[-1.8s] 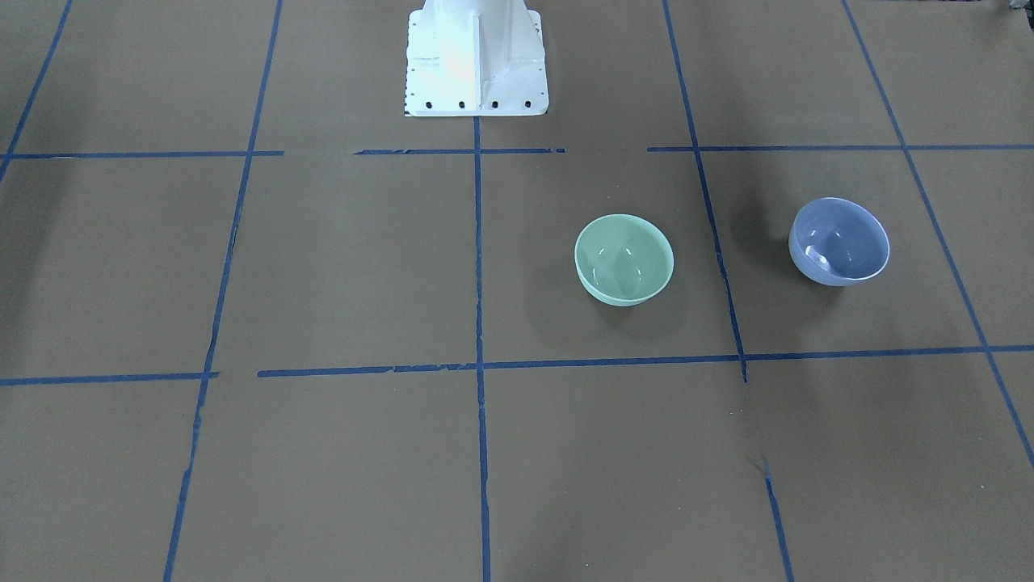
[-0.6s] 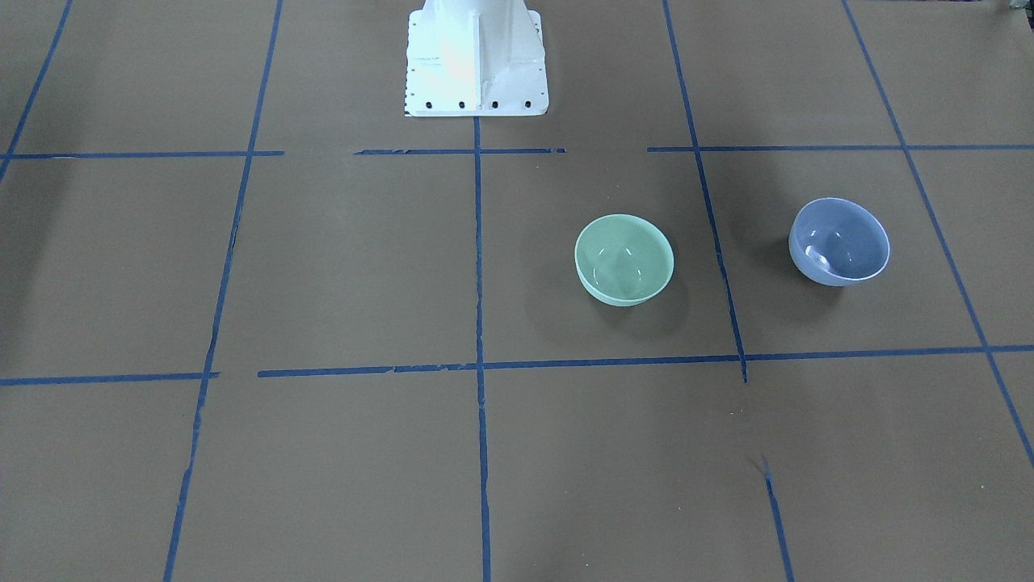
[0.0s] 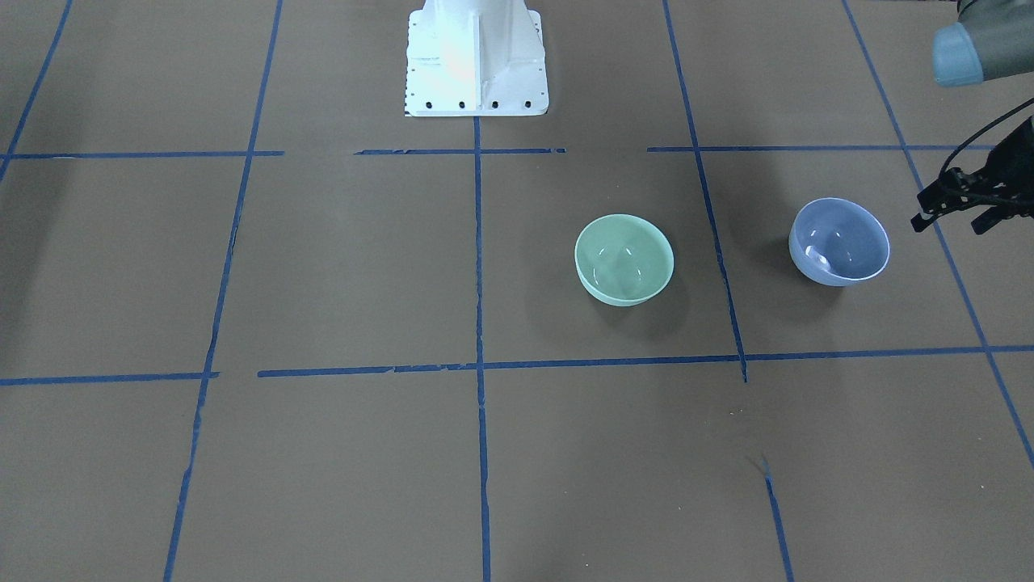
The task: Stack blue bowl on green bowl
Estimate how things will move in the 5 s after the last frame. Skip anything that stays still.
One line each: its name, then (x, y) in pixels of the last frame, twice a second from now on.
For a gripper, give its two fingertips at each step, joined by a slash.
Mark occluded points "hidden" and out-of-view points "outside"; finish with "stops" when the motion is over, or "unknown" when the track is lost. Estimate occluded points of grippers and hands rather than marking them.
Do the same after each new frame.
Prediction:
blue bowl: (838, 243) (838, 243) (839, 242) (846, 221) (854, 201) (861, 180) (900, 136) (851, 132) (787, 155) (723, 186) (659, 217)
robot's left gripper: (971, 231)/(914, 228) (910, 247)/(861, 245) (899, 248)/(853, 246) (882, 246)/(861, 245) (872, 225)/(870, 225) (899, 191)/(896, 191) (950, 142)/(948, 141) (917, 137)/(915, 136) (760, 153)/(758, 153) (697, 203)/(695, 203) (674, 225)/(672, 225)

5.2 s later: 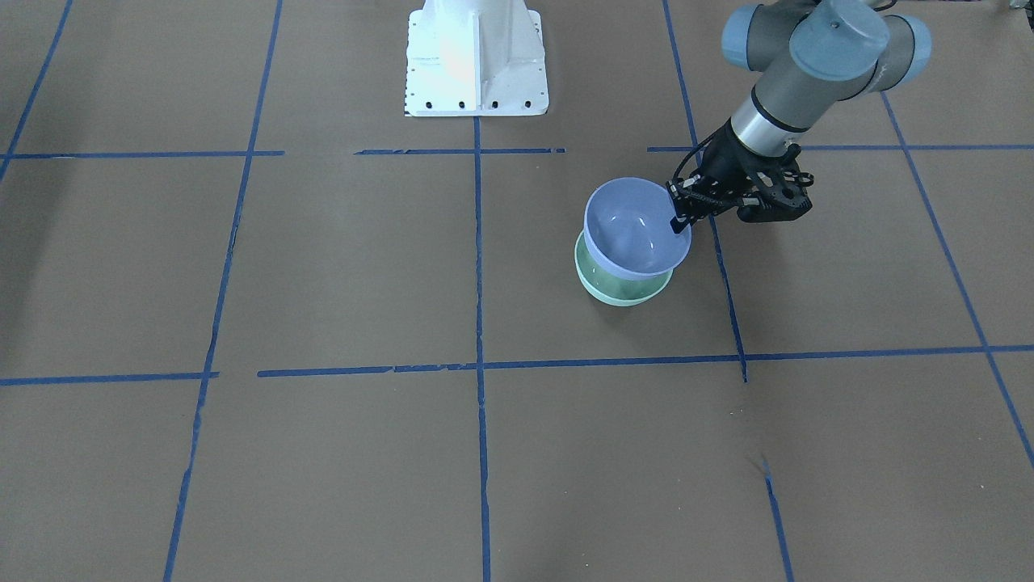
blue bowl: (637, 228) (637, 234) (631, 244) (627, 252) stops
robot's left gripper: (676, 229)/(673, 229) (677, 234)/(675, 234) (693, 232)/(657, 233) (725, 235)/(670, 225) (896, 258)/(822, 241) outside outside outside outside stops

